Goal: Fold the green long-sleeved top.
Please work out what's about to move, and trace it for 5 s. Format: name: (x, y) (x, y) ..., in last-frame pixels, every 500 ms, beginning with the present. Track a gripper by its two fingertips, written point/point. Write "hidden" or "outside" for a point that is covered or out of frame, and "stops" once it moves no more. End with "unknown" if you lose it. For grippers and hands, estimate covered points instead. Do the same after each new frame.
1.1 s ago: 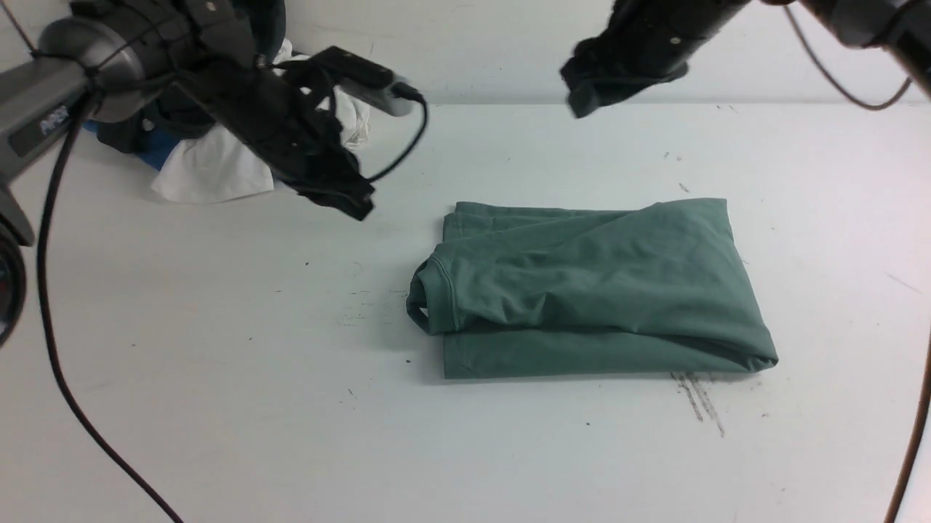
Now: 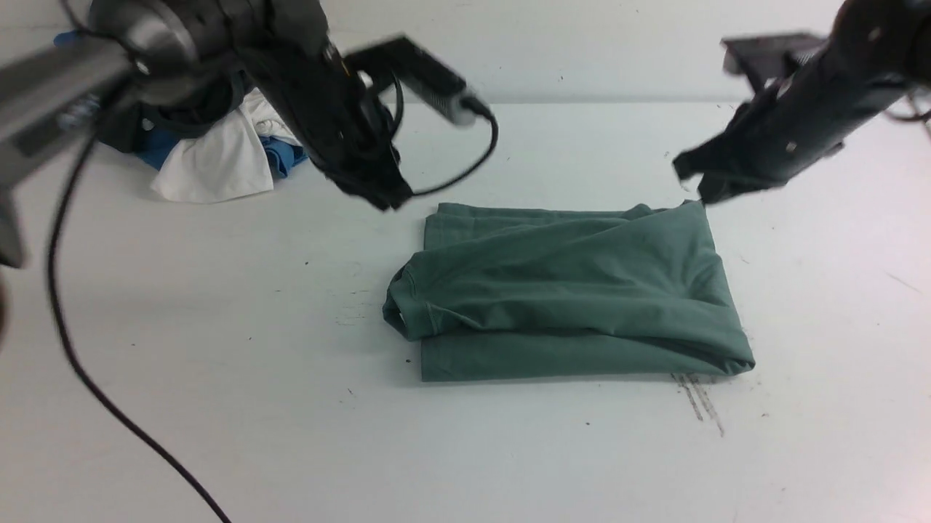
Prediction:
robot's left gripper: (395, 209)/(395, 209) (68, 55)/(68, 55) outside outside outside outside outside outside outside outside outside
robot's right gripper: (703, 198)/(703, 197) outside outside outside outside outside outside outside stops

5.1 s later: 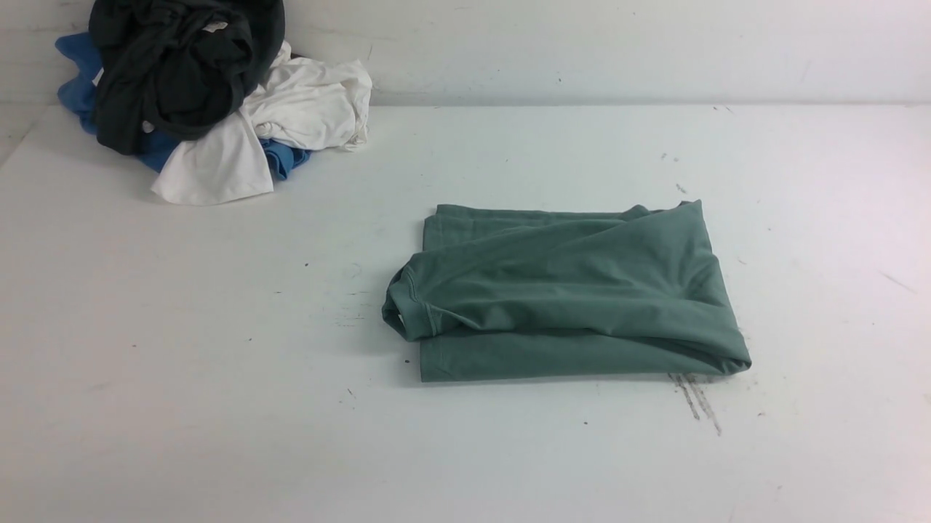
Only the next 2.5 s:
robot's left gripper: outside (15, 521)/(15, 521) stops

